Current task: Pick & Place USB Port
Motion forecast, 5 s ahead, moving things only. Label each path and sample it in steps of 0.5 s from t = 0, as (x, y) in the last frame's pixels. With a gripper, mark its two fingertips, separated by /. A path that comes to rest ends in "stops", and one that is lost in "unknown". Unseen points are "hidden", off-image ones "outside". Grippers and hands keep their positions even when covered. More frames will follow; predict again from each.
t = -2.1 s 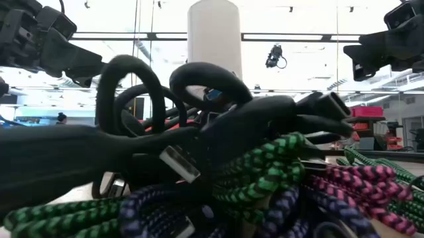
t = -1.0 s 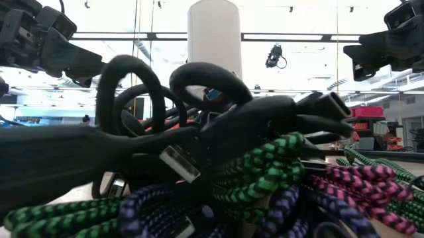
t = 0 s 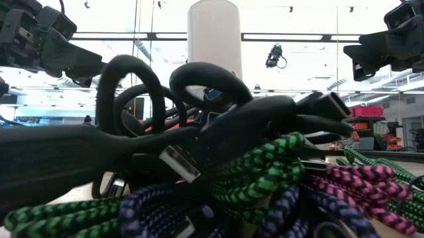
robot's left gripper: (110, 69)/(101, 61) (110, 69)/(101, 61) (112, 62)/(102, 53) (113, 43)/(103, 30) (113, 41)/(104, 29) (117, 47)/(111, 37) (116, 49)/(109, 38) stops
robot's right gripper: (358, 42)/(344, 52) (358, 42)/(344, 52) (346, 44)/(336, 52) (346, 38)/(336, 50) (347, 28)/(336, 41) outside outside/(304, 18) (409, 57)/(397, 91) (411, 121)/(406, 152) (389, 124)/(392, 161) (387, 138)/(395, 173)

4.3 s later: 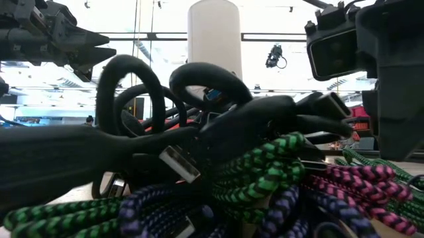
green braided cable: (391, 180) (388, 181) (385, 182) (385, 186) (374, 122) (314, 83) hidden hidden hidden hidden hidden
robot's left gripper: (116, 51)/(109, 40) (116, 51)/(109, 40) (116, 52)/(109, 41) (116, 54)/(109, 43) (116, 56)/(109, 45) (116, 56)/(110, 46) stops
robot's right gripper: (390, 123)/(392, 157) (403, 123)/(406, 162) (359, 174)/(375, 208) (342, 196)/(345, 202) (353, 116)/(353, 117) (281, 64)/(281, 64) (248, 78)/(248, 78) (240, 109)/(240, 109) (237, 112)/(241, 117) (218, 56)/(220, 70) (259, 25)/(259, 50)

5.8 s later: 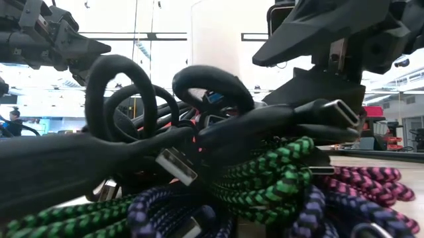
black USB-C cable bundle: (291, 136) (291, 136) (291, 136) (291, 136) (298, 136) (303, 137) (304, 134) (309, 116) (318, 97) (306, 62) (250, 15)
thick black cable with blue USB plug: (231, 120) (230, 122) (229, 124) (229, 124) (230, 123) (232, 122) (233, 121) (234, 116) (220, 115) (222, 113) (246, 106)
black cable with red tie: (118, 178) (118, 178) (118, 178) (118, 178) (118, 178) (118, 178) (118, 178) (115, 179) (109, 181) (105, 182) (105, 182)
robot's left gripper: (116, 59)/(111, 49) (116, 60)/(110, 49) (116, 60)/(110, 50) (116, 60)/(110, 50) (116, 60)/(110, 50) (116, 61)/(110, 51) (116, 61)/(110, 51) (116, 61)/(110, 51) (116, 63)/(110, 53) (116, 62)/(110, 52) (116, 47)/(108, 32)
robot's right gripper: (257, 66)/(261, 109) (243, 76)/(246, 114) (262, 71)/(262, 100) (265, 87)/(267, 109) (259, 92)/(261, 116) (264, 97)/(266, 120) (261, 102)/(264, 124) (259, 116)/(262, 137) (252, 142)/(252, 143) (258, 69)/(258, 69) (229, 3)/(229, 3)

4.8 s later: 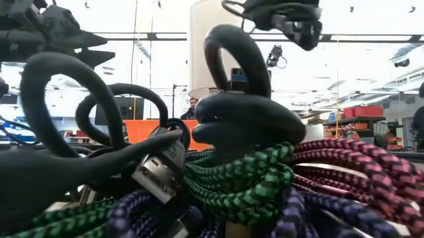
black USB-C cable bundle: (277, 17) (211, 11) (199, 9) (208, 4) (205, 20) (192, 55) (180, 94) hidden hidden hidden hidden
robot's left gripper: (115, 54)/(107, 41) (125, 27)/(117, 11) (173, 8)/outside (213, 7)/outside (220, 9)/(220, 6) (197, 75)/(198, 73) (181, 111)/(182, 108) (180, 128)/(190, 117) (177, 96)/(179, 75) (83, 95)/(72, 64) (7, 111)/(3, 54)
robot's right gripper: (245, 11)/(245, 11) outside outside outside outside outside outside outside outside/(221, 2) (221, 2)/(221, 6) (221, 2)/(221, 6)

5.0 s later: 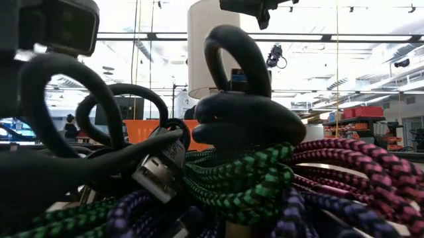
thin black cable bundle: (70, 173) (70, 173) (70, 173) (70, 171) (64, 170) (68, 99) (144, 75) (168, 81) (175, 93) (179, 105) (175, 111)
robot's left gripper: (7, 111)/(3, 54) outside (8, 186)/(24, 135) outside/(41, 199) outside (84, 98)/(85, 97) (172, 67)/(172, 66) (186, 86)/(187, 85) (189, 85)/(190, 84) (186, 87)/(188, 84) (176, 92)/(177, 90)
robot's right gripper: (221, 2)/(221, 6) (223, 10)/(224, 14) (224, 12)/(224, 15) (224, 12)/(224, 16) (225, 15)/(225, 19) (226, 18)/(226, 21) stops

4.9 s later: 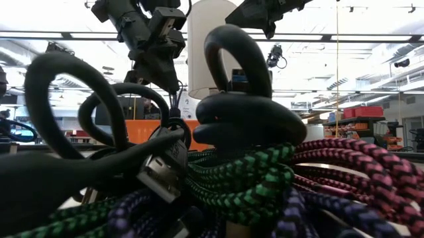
thick black cable with blue USB plug: (246, 106) (246, 106) (246, 106) (246, 106) (246, 106) (246, 106) (246, 106) (246, 106) (253, 107) (264, 108) (276, 109)
black cable with red tie: (105, 182) (105, 182) (105, 182) (105, 182) (105, 182) (105, 182) (105, 182) (105, 182) (110, 158) (119, 119) (127, 79)
robot's left gripper: (176, 93)/(178, 89) (176, 91)/(177, 90) (169, 90)/(169, 89) (164, 96)/(168, 89) (170, 87)/(175, 74) (116, 72)/(115, 48) (93, 129)/(102, 108) (125, 156)/(142, 136) (135, 180)/(151, 164) (131, 154)/(135, 150) (149, 79)/(151, 75)

